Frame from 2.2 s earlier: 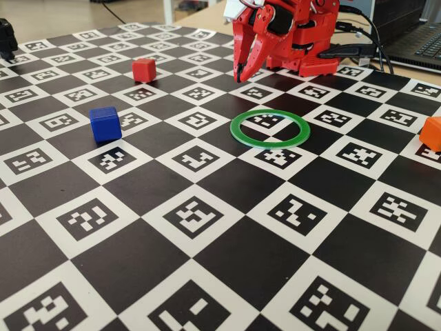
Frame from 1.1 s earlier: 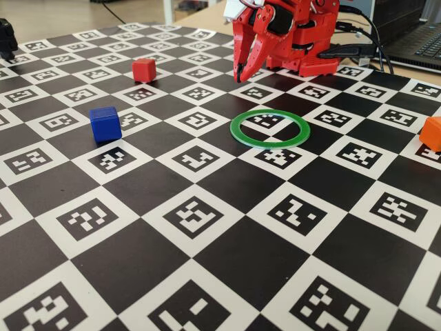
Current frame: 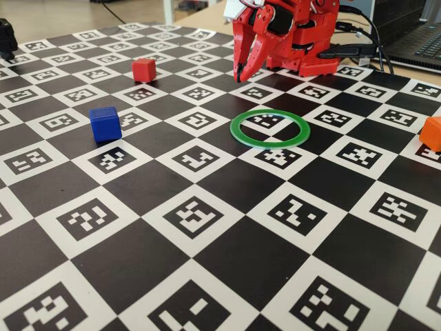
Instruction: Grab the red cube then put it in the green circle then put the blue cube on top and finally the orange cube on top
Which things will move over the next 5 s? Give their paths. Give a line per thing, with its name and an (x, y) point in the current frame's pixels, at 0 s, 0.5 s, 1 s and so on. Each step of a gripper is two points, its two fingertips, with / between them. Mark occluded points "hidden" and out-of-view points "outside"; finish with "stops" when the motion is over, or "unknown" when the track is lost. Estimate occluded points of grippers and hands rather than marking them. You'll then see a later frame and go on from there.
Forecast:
red cube: (144, 70) (144, 70) (144, 70) (144, 70) (144, 70) (144, 70) (144, 70) (144, 70) (151, 69) (165, 53) (208, 26)
red robot gripper: (242, 81)/(237, 82) outside outside outside outside (118, 59)/(161, 68) (120, 63)/(160, 71) (122, 70)/(158, 77) (135, 72)/(165, 76) (151, 59)/(178, 59) (192, 34)/(221, 29)

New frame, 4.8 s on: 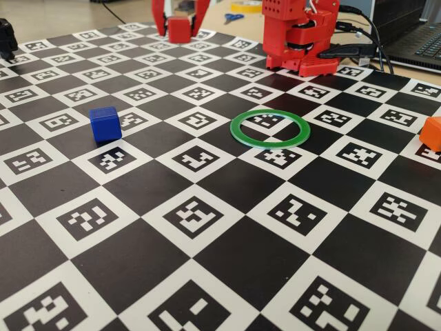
red cube: (179, 30) (251, 19) (294, 50) (290, 87) (278, 97) (275, 107) (274, 115) stops
red robot gripper: (163, 37)/(194, 37) (236, 29)/(263, 18) (289, 58)/(296, 50) (286, 99)/(293, 87) (272, 110)/(280, 97) (270, 121)/(277, 107) (269, 129)/(276, 114) (267, 132)/(277, 116) (264, 134)/(277, 116) (234, 110)/(259, 96) (188, 69)/(230, 62)

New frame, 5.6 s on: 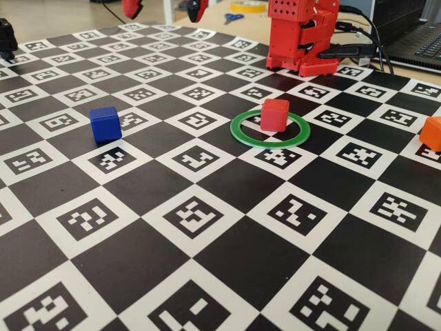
blue cube: (105, 124) (105, 124) (105, 124) (105, 124) (105, 124) (110, 122) (118, 119) (163, 66) (251, 35) (280, 61) (280, 76)
red robot gripper: (132, 19)/(194, 22) (85, 60)/(155, 57) (68, 102)/(136, 95) (61, 125)/(127, 118) (69, 134)/(125, 127) (85, 134)/(129, 127) (101, 131)/(136, 123) (145, 79)/(178, 69) (238, 50)/(259, 34) (274, 76)/(285, 60) (275, 91)/(283, 75)

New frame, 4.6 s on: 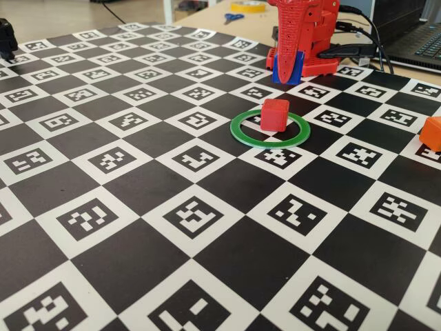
blue cube: (288, 68) (278, 78) (276, 86) (275, 90) stops
red robot gripper: (284, 83)/(291, 67) (274, 93)/(282, 78) (270, 102)/(280, 85) (268, 106)/(279, 88) (261, 108)/(279, 88) (258, 89)/(282, 73) (296, 51)/(304, 42) (381, 44)/(356, 41) (434, 63)/(395, 59) (440, 103)/(418, 90) (440, 131)/(429, 111)

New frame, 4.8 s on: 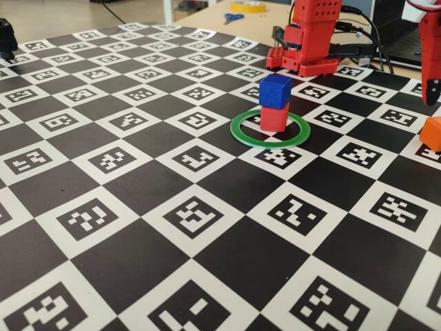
orange cube: (435, 134) (435, 135) (435, 135) (435, 135) (435, 134) (434, 131) (415, 107) (383, 69) (351, 38) (320, 35) (289, 32)
red robot gripper: (440, 124)/(430, 105) (440, 140)/(428, 118) (440, 149)/(428, 125) (440, 151)/(425, 126) (440, 150)/(420, 127) (440, 145)/(421, 127) (417, 119)/(404, 103) (376, 81)/(376, 64) (337, 49)/(348, 32) (304, 45)/(319, 29) (271, 41)/(289, 25)

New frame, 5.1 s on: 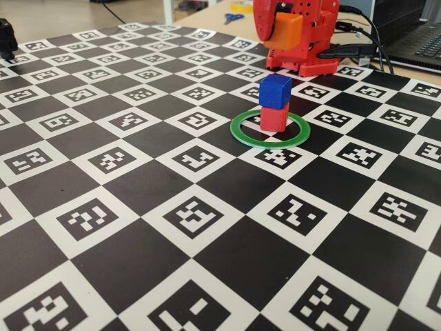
orange cube: (283, 31) (279, 49) (276, 63) stops
red robot gripper: (264, 41)/(283, 24) (260, 59)/(279, 42) (258, 74)/(276, 56) (255, 75)/(276, 58) (247, 68)/(277, 52) (250, 30)/(273, 24) (250, 18)/(261, 13) (245, 42)/(251, 40) (241, 67)/(240, 67) (241, 82)/(236, 83) (245, 83)/(240, 83)

